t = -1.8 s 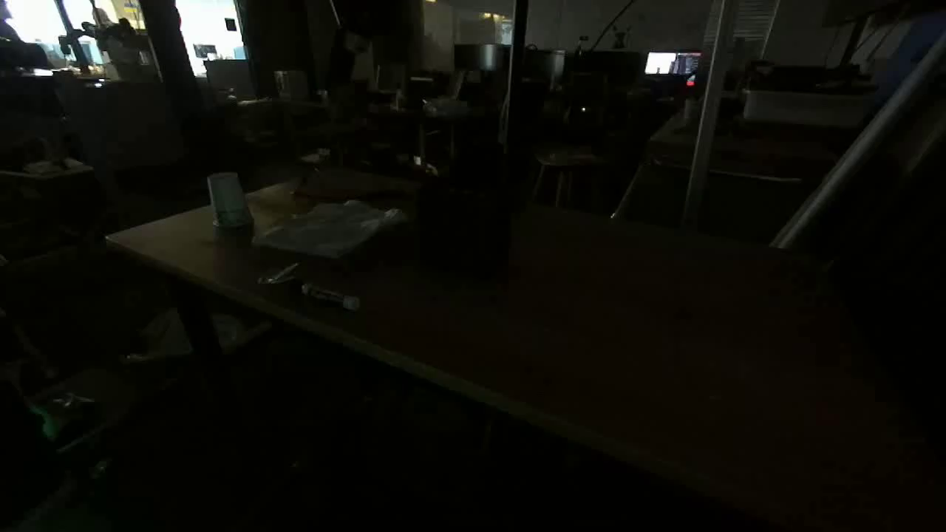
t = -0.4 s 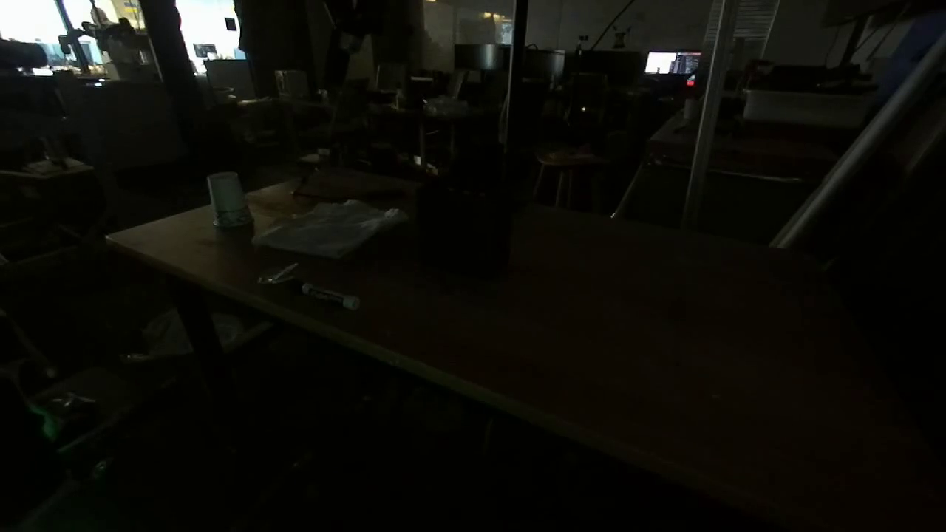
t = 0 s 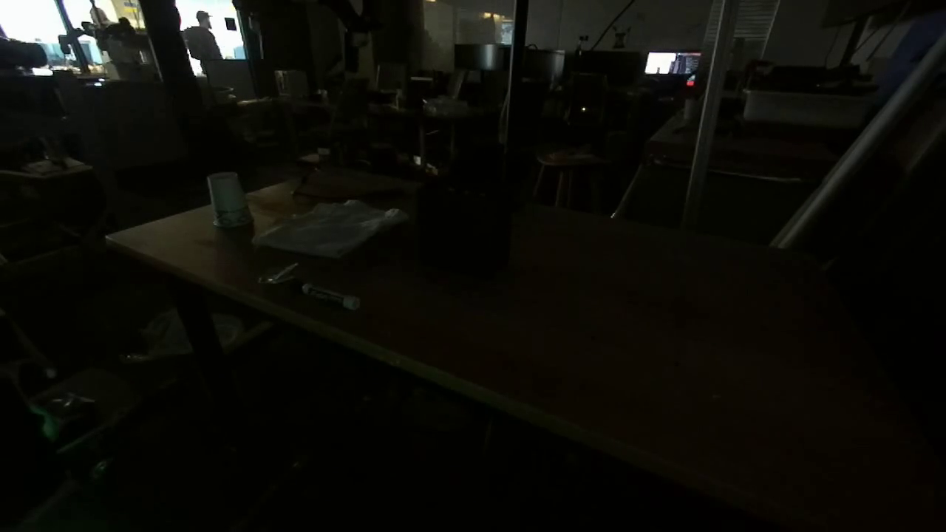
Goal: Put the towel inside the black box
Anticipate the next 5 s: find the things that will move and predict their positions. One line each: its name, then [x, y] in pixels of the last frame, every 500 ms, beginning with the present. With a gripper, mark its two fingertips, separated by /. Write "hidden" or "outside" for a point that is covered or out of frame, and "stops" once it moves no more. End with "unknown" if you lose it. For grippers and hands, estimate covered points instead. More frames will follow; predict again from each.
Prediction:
white towel: [330, 229] [330, 229] [330, 229] [330, 229] [330, 229] [329, 232] [327, 233] [329, 231] [351, 204] [397, 163] [449, 126]
black robot gripper: [299, 72]/[350, 71] [276, 81]/[347, 78] [292, 98]/[356, 94] [304, 153]/[365, 147] [328, 215]/[378, 208] [331, 225]/[358, 221] [334, 224]/[345, 221] [341, 211]/[350, 210] [354, 171]/[363, 170] [391, 122]/[400, 121] [443, 76]/[452, 76]

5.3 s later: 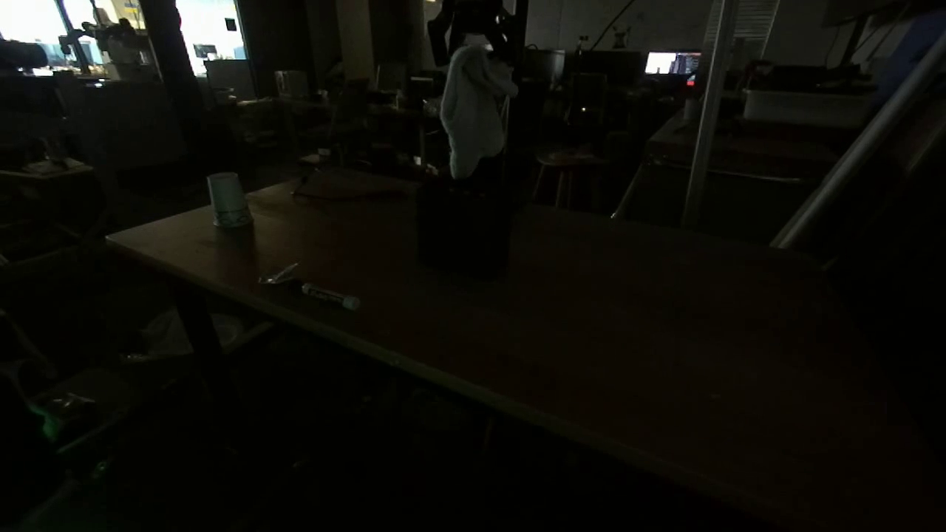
white towel: [475, 108] [472, 121] [463, 147] [450, 176] [449, 183] [458, 188] [461, 186] [457, 187] stops
black box: [464, 226] [464, 226] [464, 226] [464, 226] [464, 226] [464, 226] [459, 224] [451, 227] [443, 235] stops
black robot gripper: [471, 53]/[480, 53] [468, 69]/[477, 69] [459, 102]/[467, 102] [447, 150]/[456, 150] [455, 176]/[464, 176] [468, 191]/[477, 190] [465, 195]/[475, 195] [446, 189]/[470, 191] [423, 179]/[468, 185] [388, 163]/[439, 167] [387, 159]/[427, 161]

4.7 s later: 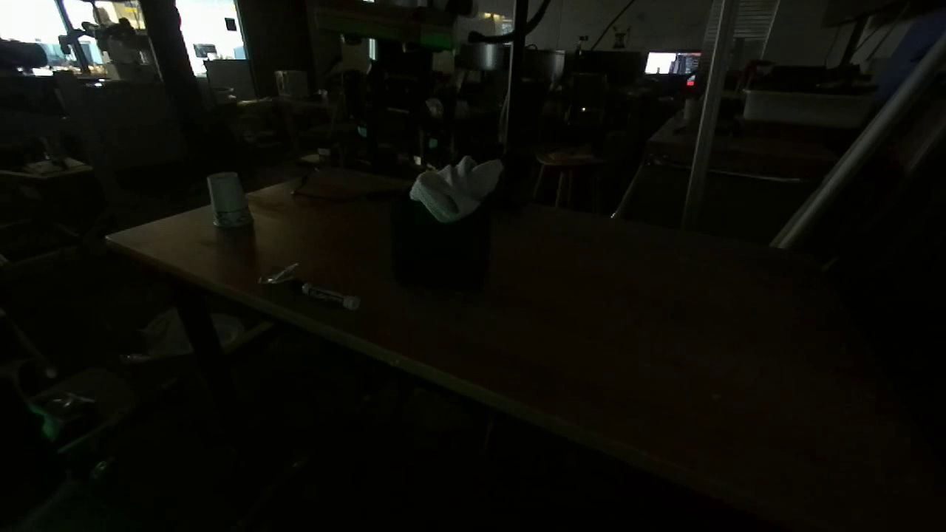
white towel: [454, 191] [454, 191] [454, 191] hidden hidden hidden hidden [435, 225] [435, 225] [435, 225] hidden
black robot gripper: [375, 157]/[426, 160] [393, 160]/[428, 162] [411, 164]/[429, 165] [420, 185]/[432, 185] [424, 217]/[435, 217] [427, 249]/[437, 249] [427, 214]/[438, 214] [427, 174]/[438, 174] [419, 167]/[429, 167] [417, 183]/[428, 183] [426, 212]/[437, 212]

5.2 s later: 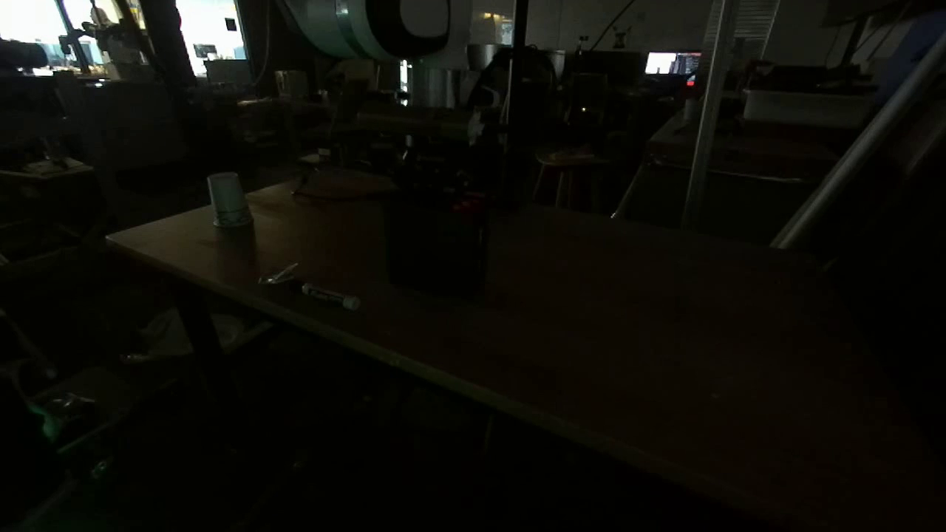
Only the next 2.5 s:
black robot gripper: [430, 226]/[440, 226] [423, 250]/[433, 250] [415, 253]/[425, 253] [420, 205]/[430, 205] [415, 186]/[435, 187] [406, 177]/[439, 179]

